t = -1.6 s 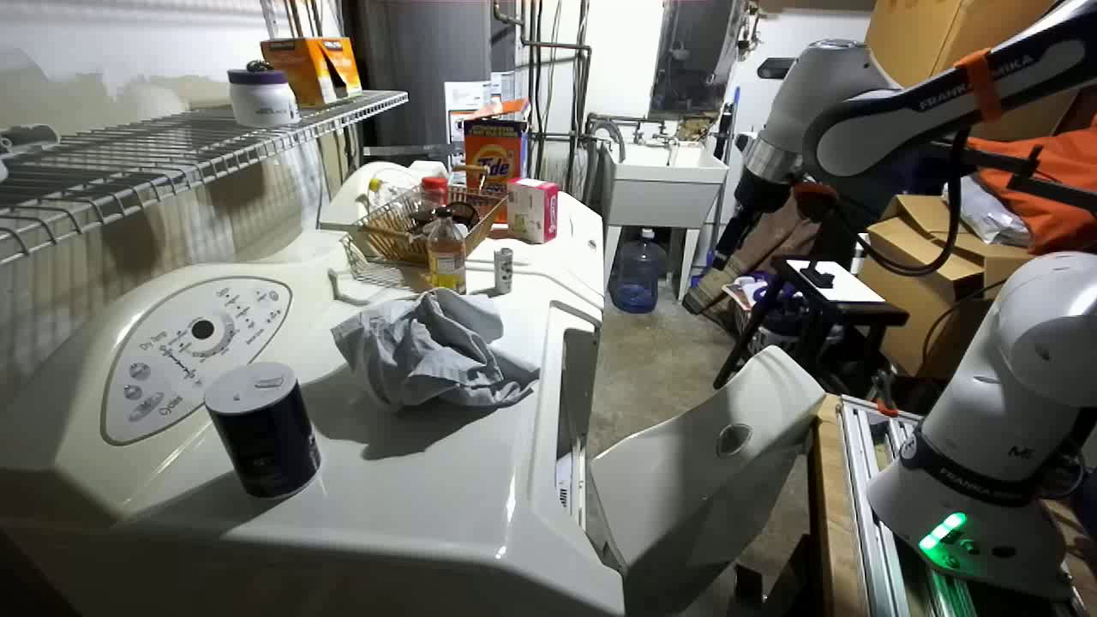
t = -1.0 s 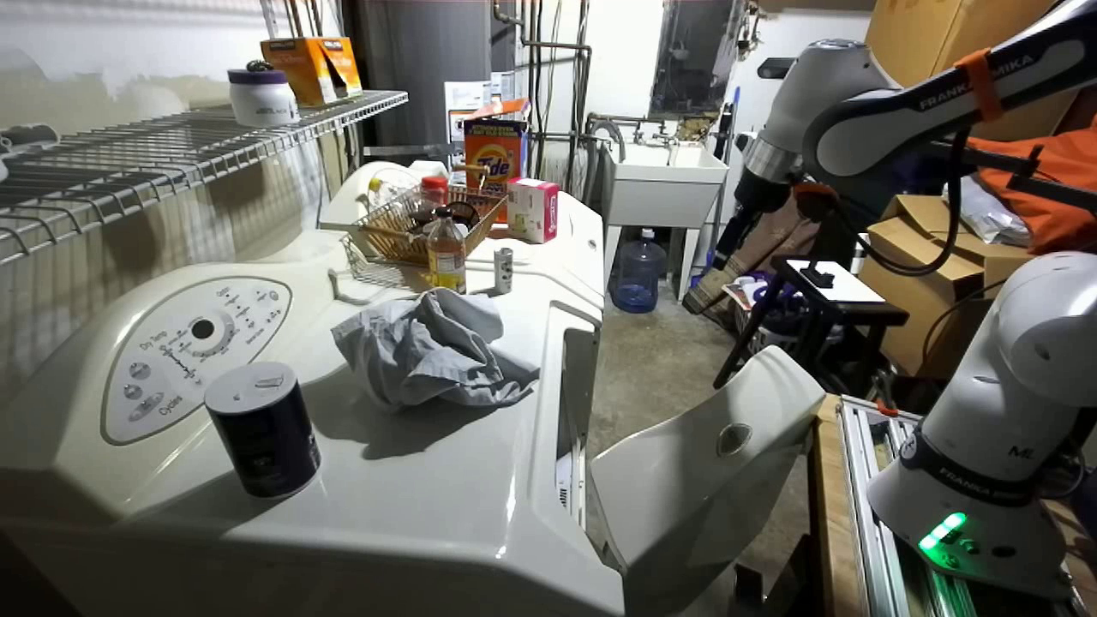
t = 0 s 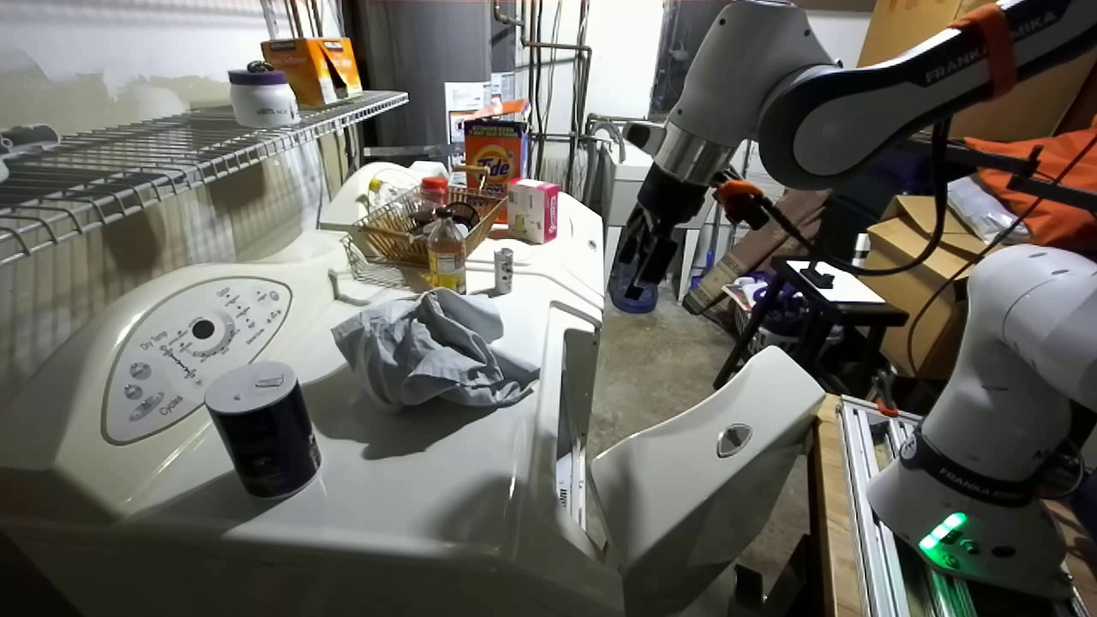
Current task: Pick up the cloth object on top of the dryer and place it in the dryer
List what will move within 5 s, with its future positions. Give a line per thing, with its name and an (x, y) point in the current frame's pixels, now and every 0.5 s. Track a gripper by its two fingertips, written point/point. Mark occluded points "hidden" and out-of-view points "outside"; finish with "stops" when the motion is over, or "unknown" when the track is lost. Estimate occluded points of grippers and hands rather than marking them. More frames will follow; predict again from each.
crumpled grey cloth: (430, 350) (430, 350) (430, 350) (430, 350) (430, 350) (430, 351) (426, 354) (430, 354) (454, 346) (479, 339) (518, 340)
gripper: (626, 261)/(631, 294) (558, 269)/(578, 303) (523, 274)/(549, 308) (522, 276)/(544, 309) (497, 287)/(513, 321) (470, 316)/(482, 350) (451, 349)/(464, 384) (440, 366)/(448, 391) (442, 374)/(443, 378) (474, 346)/(474, 349) (545, 316)/(545, 318)

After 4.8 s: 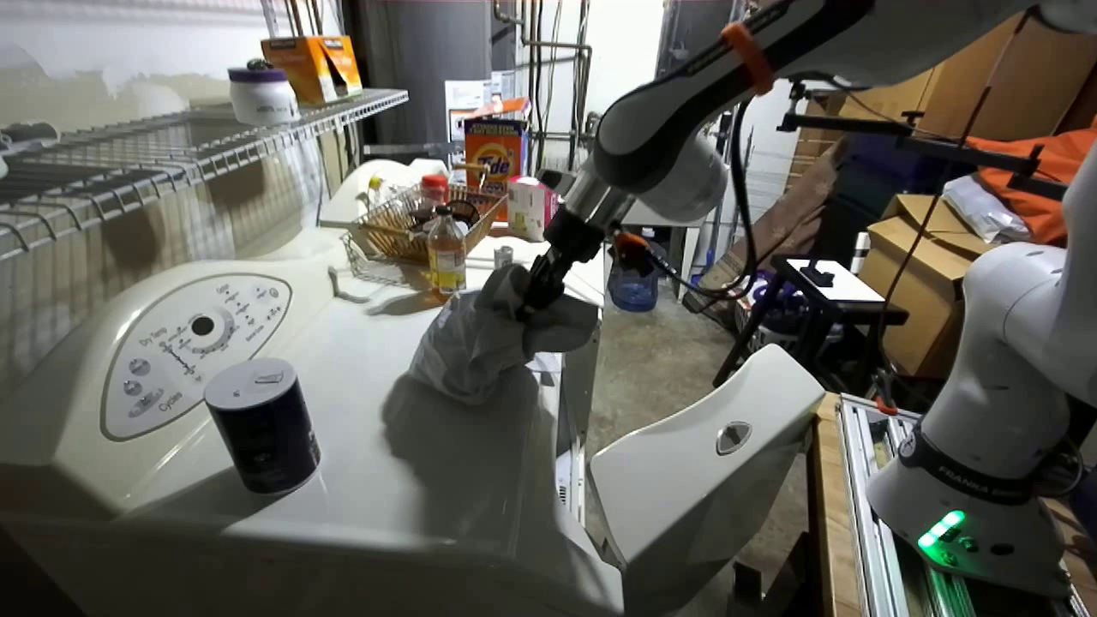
crumpled grey cloth: (494, 334) (556, 349) (618, 364) (644, 372) (633, 388) (619, 408) (609, 427) (599, 447) (591, 457) (583, 465) (576, 473)
gripper: (514, 324)/(514, 326) (589, 310)/(589, 311) (649, 344)/(648, 345) (656, 351)/(656, 352) (648, 364)/(647, 365) (625, 402)/(625, 402) (603, 420)/(603, 421) (602, 423)/(602, 423) (595, 456)/(594, 457) (574, 456)/(573, 457) (551, 463)/(551, 463)

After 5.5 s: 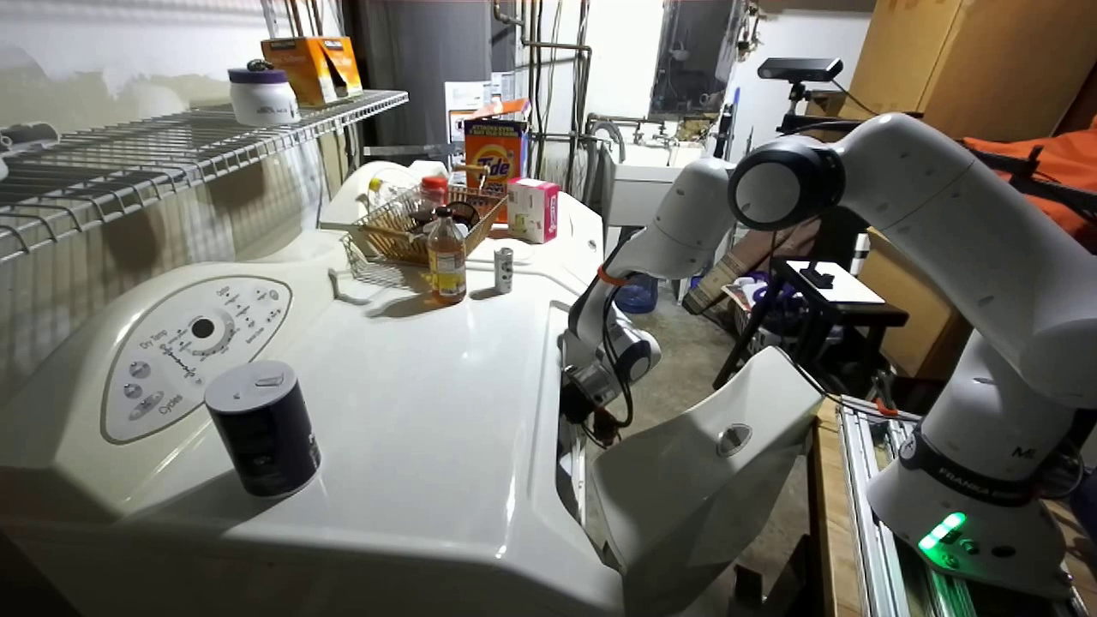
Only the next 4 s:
gripper: (515, 453)/(514, 452) (485, 445)/(485, 443) (480, 440)/(480, 437) (489, 457)/(487, 452) (515, 459)/(507, 461) (545, 460)/(539, 467) (573, 431)/(570, 444) (580, 379)/(584, 394) (583, 350)/(584, 374)

